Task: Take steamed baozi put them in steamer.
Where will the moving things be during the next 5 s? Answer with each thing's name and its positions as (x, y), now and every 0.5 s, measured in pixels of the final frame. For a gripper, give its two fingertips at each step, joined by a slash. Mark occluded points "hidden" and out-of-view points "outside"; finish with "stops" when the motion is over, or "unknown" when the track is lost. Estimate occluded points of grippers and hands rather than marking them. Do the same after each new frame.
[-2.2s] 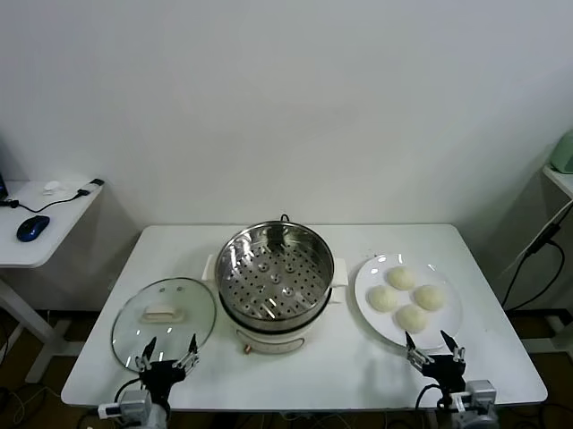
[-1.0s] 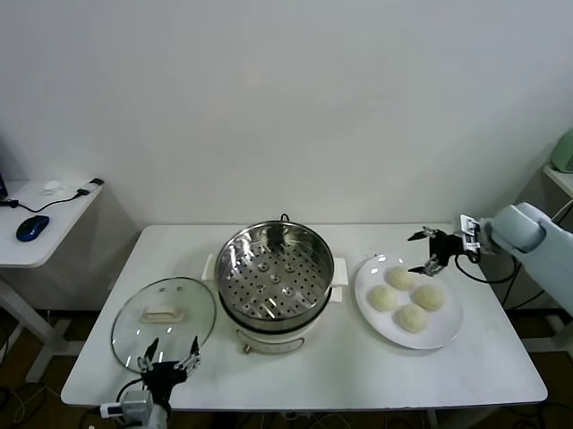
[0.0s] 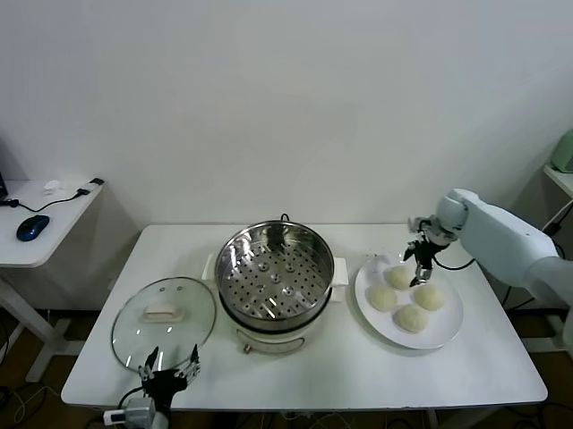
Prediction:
white steamed baozi: (401, 278) (399, 278) (372, 239) (339, 215) (286, 246) (274, 253) stops
robot's right gripper: (405, 262)/(410, 288) (402, 267)/(406, 289) (395, 242)/(400, 262) (303, 213)/(321, 232) (272, 244)/(298, 251) (259, 248)/(287, 254) (271, 222)/(303, 235) (379, 234)/(398, 263) (394, 275)/(401, 305) (385, 282)/(389, 310) (383, 280)/(386, 299)

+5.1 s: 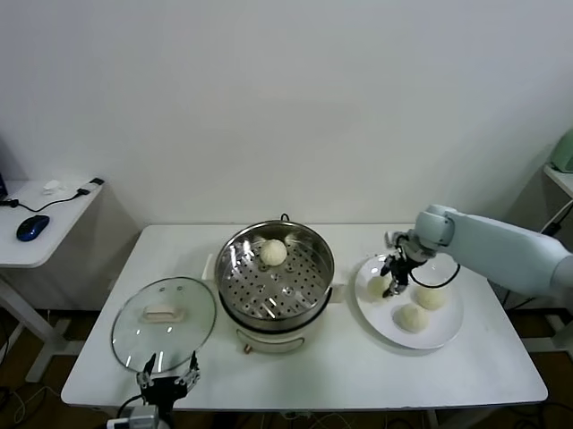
white steamed baozi: (381, 287) (317, 240) (270, 246) (247, 272) stops
white steamed baozi: (412, 318) (412, 318) (412, 318) (412, 318) (412, 318) (412, 318) (412, 318) (412, 318) (411, 317) (394, 273) (339, 264)
robot's right gripper: (382, 270)/(385, 290) (323, 208)/(326, 230) (260, 247)/(262, 270) (249, 262)/(250, 285) (257, 245)/(261, 276) (375, 234)/(386, 265) (422, 290)/(433, 322) (416, 299)/(424, 330) (412, 306)/(418, 331) (398, 267)/(406, 290) (301, 232)/(323, 253)

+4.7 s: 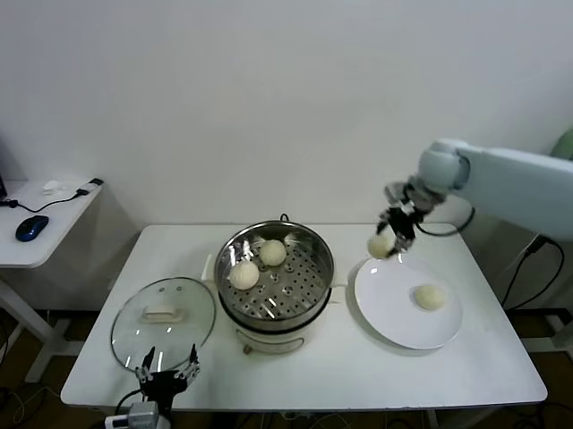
white steamed baozi: (382, 245) (310, 276) (271, 304) stops
white steamed baozi: (430, 298) (430, 298) (430, 298) (430, 298) (430, 298) (430, 298) (430, 298) (430, 298) (418, 274) (367, 241) (313, 245)
robot's left gripper: (154, 348)/(194, 344) (150, 348)/(190, 344) (148, 349)/(188, 344) (147, 349)/(187, 344) (148, 348)/(188, 343) (147, 348)/(187, 344) (145, 351)/(184, 346) (144, 354)/(184, 349) (146, 352)/(186, 348) stops
robot's right gripper: (369, 228)/(380, 251) (278, 263)/(305, 276) (259, 299)/(288, 303) (254, 301)/(290, 304) (315, 233)/(347, 252) (415, 245)/(431, 275) (433, 275)/(443, 303) (431, 284)/(439, 310) (427, 271)/(433, 294) (362, 215)/(367, 240) (310, 246)/(314, 273)

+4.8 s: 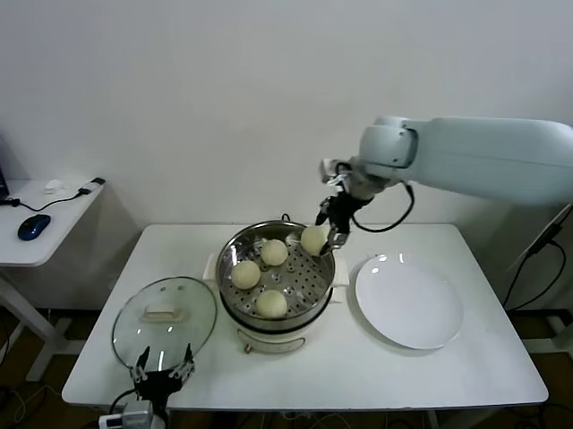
white steamed baozi: (314, 240) (310, 253) (306, 266) (303, 276) stops
robot's left gripper: (149, 347)/(189, 344) (150, 351)/(189, 347) (147, 351)/(187, 346) (148, 350)/(188, 346) (151, 340)/(191, 336) (145, 325)/(186, 322) (141, 313)/(182, 314) (129, 300)/(164, 311) (150, 306)/(165, 323) (153, 299)/(162, 317) (156, 294)/(162, 310)
robot's right gripper: (319, 231)/(323, 258) (310, 258)/(314, 284) (305, 259)/(309, 290) (295, 233)/(296, 263) (334, 157)/(314, 182) (395, 179)/(364, 193) (423, 293)/(391, 296) (429, 318)/(395, 317) stops

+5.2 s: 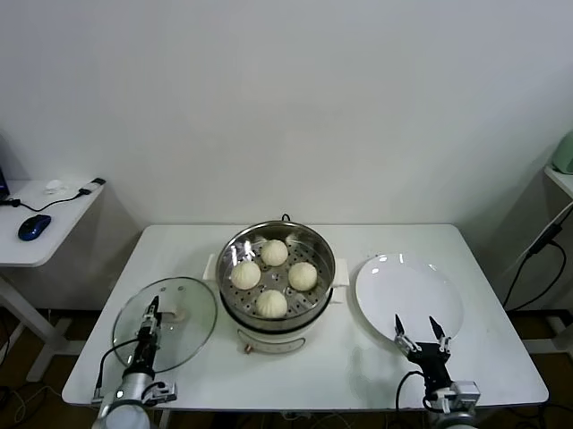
glass lid with white handle: (164, 324) (158, 325) (132, 300) (159, 269) (222, 267) (265, 269) (272, 272) stops
robot's left gripper: (157, 296)/(161, 307) (154, 301)/(155, 302) (128, 280)/(129, 281) (139, 239)/(141, 241) (209, 235)/(210, 237) (259, 236)/(260, 238) (269, 238)/(270, 240) (267, 241)/(268, 243) (268, 240)/(270, 248) (266, 234)/(274, 257) (213, 224)/(242, 246)

